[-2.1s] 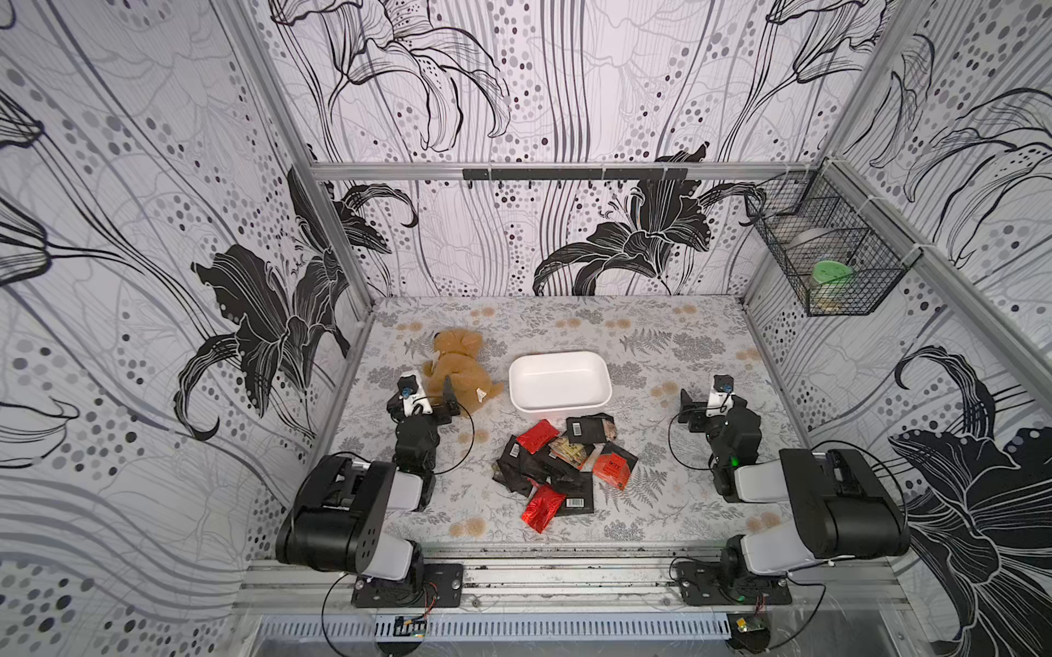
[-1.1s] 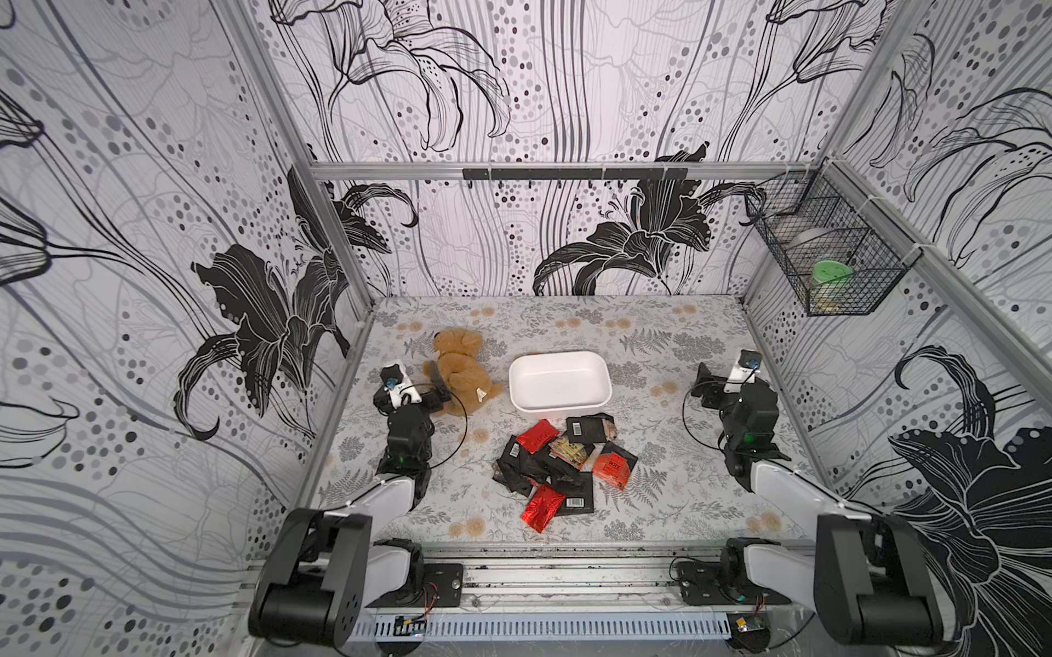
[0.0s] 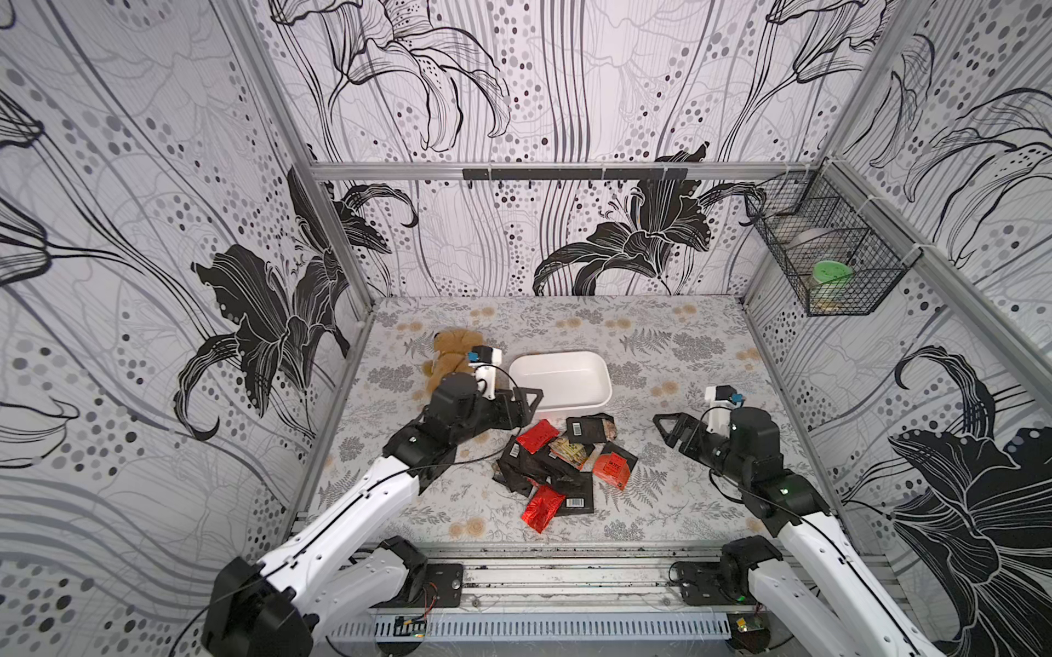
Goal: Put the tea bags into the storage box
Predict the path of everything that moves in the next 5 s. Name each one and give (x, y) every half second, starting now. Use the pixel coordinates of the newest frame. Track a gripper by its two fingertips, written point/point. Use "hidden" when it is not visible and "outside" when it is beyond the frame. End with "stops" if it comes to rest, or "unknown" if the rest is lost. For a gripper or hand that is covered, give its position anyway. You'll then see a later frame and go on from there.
black tea bag with barcode: (585, 429) (585, 429) (585, 429) (585, 429) (585, 429) (585, 429) (586, 429) (588, 429) (589, 428) (593, 427) (607, 426)
robot's left gripper: (508, 390)/(538, 391) (558, 412)/(580, 413) (577, 417)/(590, 417) (576, 423)/(588, 423) (575, 429)/(586, 428) (572, 435)/(583, 434) (571, 436)/(581, 436) (571, 437)/(580, 436) (571, 436)/(580, 435) (573, 428)/(582, 428) (557, 396)/(587, 395)
robot's right gripper: (655, 418)/(678, 430) (616, 436)/(630, 444) (602, 429)/(615, 436) (593, 421)/(604, 427) (595, 427)/(608, 433) (596, 430)/(610, 437) (590, 427)/(602, 434) (588, 427)/(599, 434) (590, 431)/(594, 433) (595, 431)/(595, 431) (618, 429)/(618, 429)

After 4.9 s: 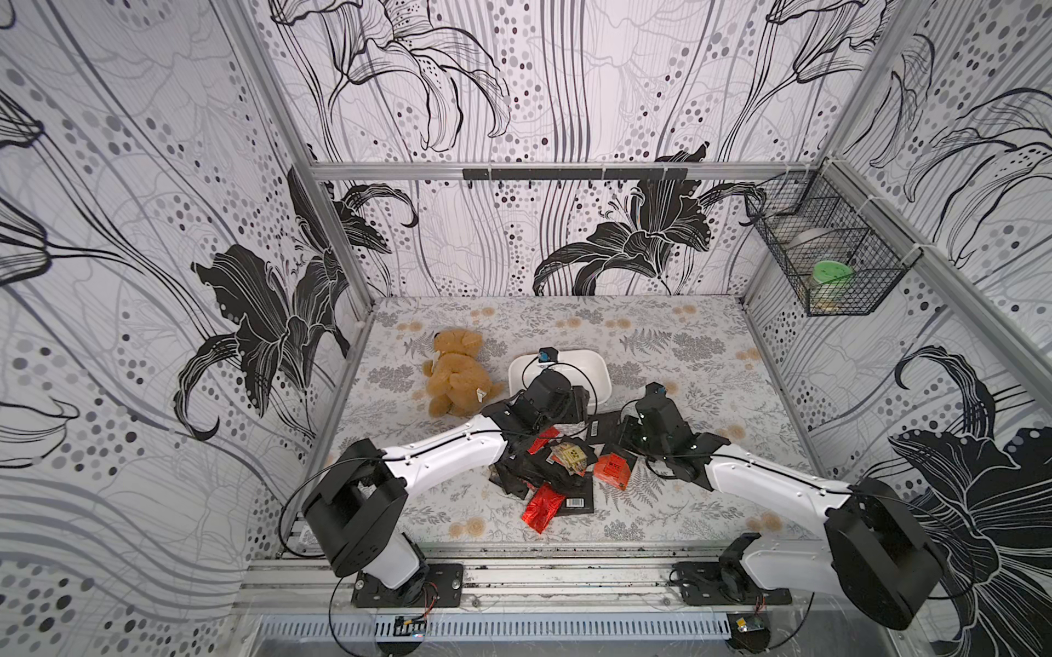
black tea bag with barcode: (605, 427) (610, 418) (590, 374) (582, 366) (556, 391) stops
robot's left gripper: (562, 396)/(586, 395) (543, 393)/(582, 391) (525, 386)/(564, 378) (520, 386)/(558, 376) (545, 395)/(576, 390) (593, 453)/(610, 454) (598, 462)/(615, 464) stops
robot's right gripper: (615, 430)/(616, 430) (619, 423)/(620, 423) (600, 376)/(601, 376) (574, 362)/(593, 367) (618, 391)/(640, 395) (637, 451)/(655, 458) (627, 460)/(642, 467) (624, 460)/(639, 467) (623, 463)/(638, 471) (620, 459)/(632, 467) (621, 461)/(627, 466)

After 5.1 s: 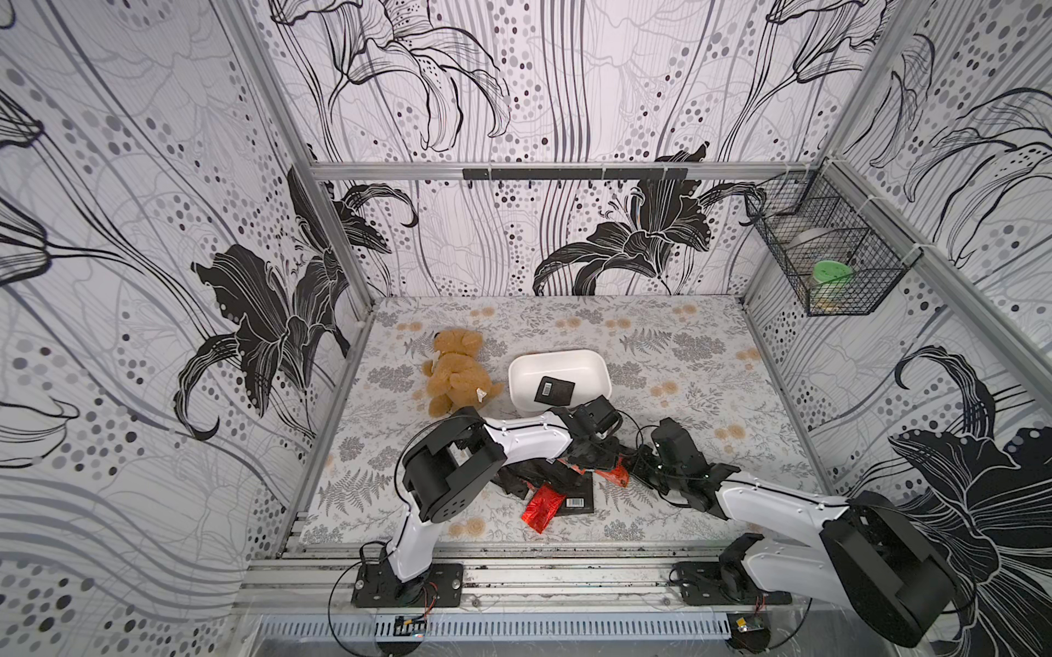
black tea bag with red label: (615, 466) (620, 432) (618, 393) (585, 364) (579, 380) stops
robot's left gripper: (603, 462)/(613, 463) (603, 450)/(624, 454) (536, 379)/(575, 374) (511, 376)/(548, 366) (515, 375)/(553, 365) (516, 373)/(552, 364) (538, 395)/(563, 388) (546, 435)/(564, 429) (547, 443)/(566, 436) (544, 445)/(562, 438) (553, 439)/(570, 431)
robot's right gripper: (622, 463)/(627, 466) (632, 457)/(633, 458) (625, 387)/(627, 387) (581, 356)/(582, 356) (584, 370)/(600, 371) (618, 402)/(632, 400) (613, 435)/(621, 433) (602, 444)/(609, 442) (592, 448)/(598, 446) stops

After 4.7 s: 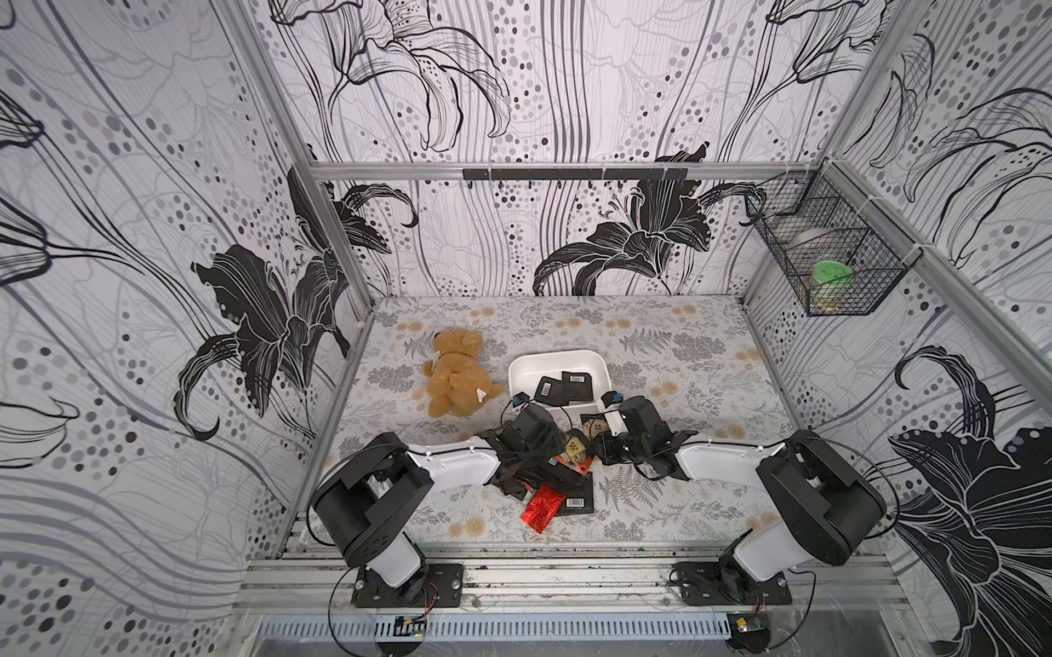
black tea bag with yellow label: (572, 447) (574, 446) (575, 445) (575, 442) (566, 414) hidden hidden hidden (541, 393) stops
robot's left gripper: (547, 445)/(564, 437) (557, 435)/(573, 427) (566, 439)/(579, 433) (573, 438)/(576, 436) (562, 423)/(563, 422) (556, 359)/(558, 358) (547, 364)/(556, 360) (511, 369)/(535, 359) (539, 442)/(561, 436) (552, 453)/(572, 448) (553, 453)/(572, 447)
robot's right gripper: (589, 446)/(594, 444) (589, 446)/(594, 445) (589, 446)/(594, 445) (589, 444)/(594, 443) (603, 433)/(612, 431) (606, 428)/(640, 426) (616, 426)/(652, 427) (611, 424)/(647, 421) (595, 443)/(607, 440) (590, 447)/(592, 446) (589, 452)/(589, 452)

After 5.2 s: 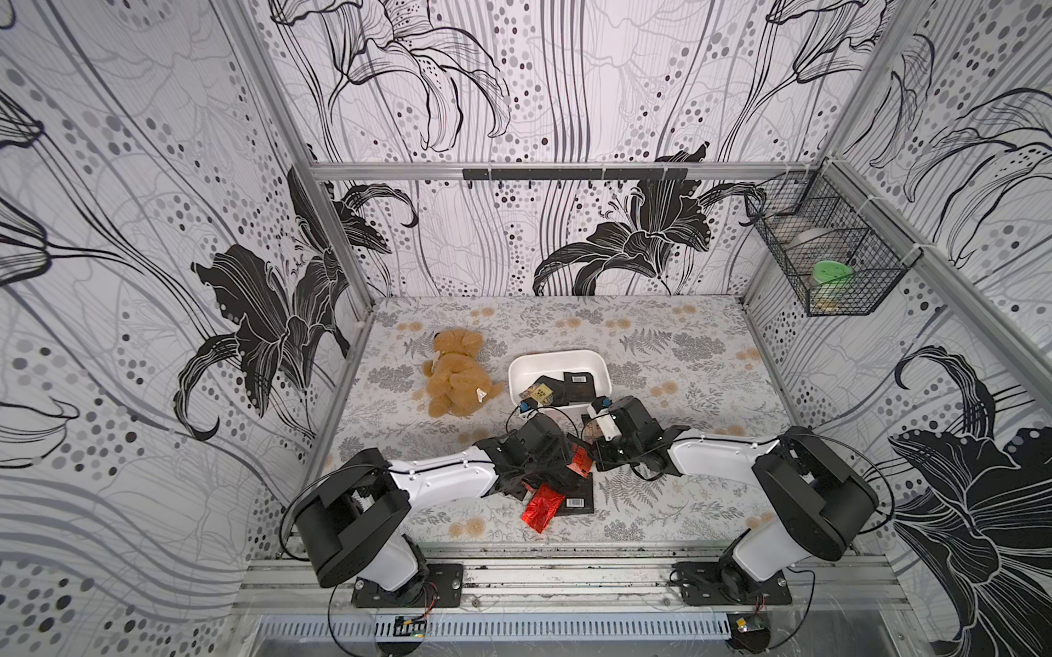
black tea bag with red label: (575, 457) (575, 457) (578, 458) (580, 448) (580, 422) (567, 385) (560, 381) stops
robot's left gripper: (552, 453)/(571, 447) (553, 457)/(571, 451) (566, 456)/(579, 452) (577, 450)/(578, 450) (576, 423)/(578, 422) (564, 359)/(566, 358) (526, 363)/(553, 356) (521, 420)/(547, 414) (538, 463)/(557, 459) (552, 470)/(568, 466) (548, 467)/(564, 461)
robot's right gripper: (589, 453)/(589, 453) (587, 453)/(588, 453) (586, 453)/(587, 453) (588, 451)/(588, 451) (614, 432)/(615, 432) (620, 427)/(624, 426) (615, 430)/(621, 428) (591, 449)/(595, 447) (576, 463)/(577, 463) stops

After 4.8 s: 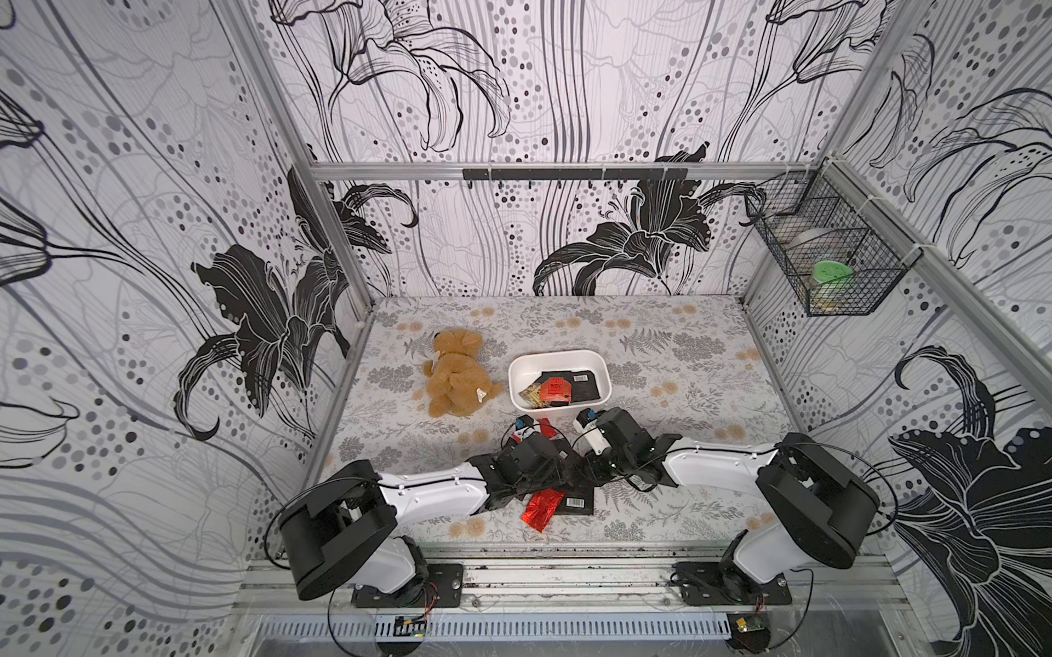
black tea bag: (570, 466) (570, 466) (571, 466) (572, 466) (568, 436) (563, 405) (559, 374) (556, 388) stops
robot's left gripper: (550, 471)/(566, 466) (546, 464)/(562, 458) (543, 466)/(559, 460) (551, 468)/(566, 461) (569, 461)/(570, 461) (567, 415)/(568, 415) (557, 369)/(558, 368) (533, 373)/(559, 366) (542, 386)/(569, 386) (550, 402)/(576, 404) (552, 407)/(578, 409)
robot's right gripper: (580, 467)/(581, 466) (580, 466)/(581, 466) (580, 466)/(580, 466) (579, 467)/(580, 466) (580, 464)/(580, 464) (614, 436)/(626, 433) (632, 431)/(648, 431) (624, 436)/(642, 436) (616, 429)/(637, 430) (606, 424)/(625, 425) (604, 428)/(622, 429)

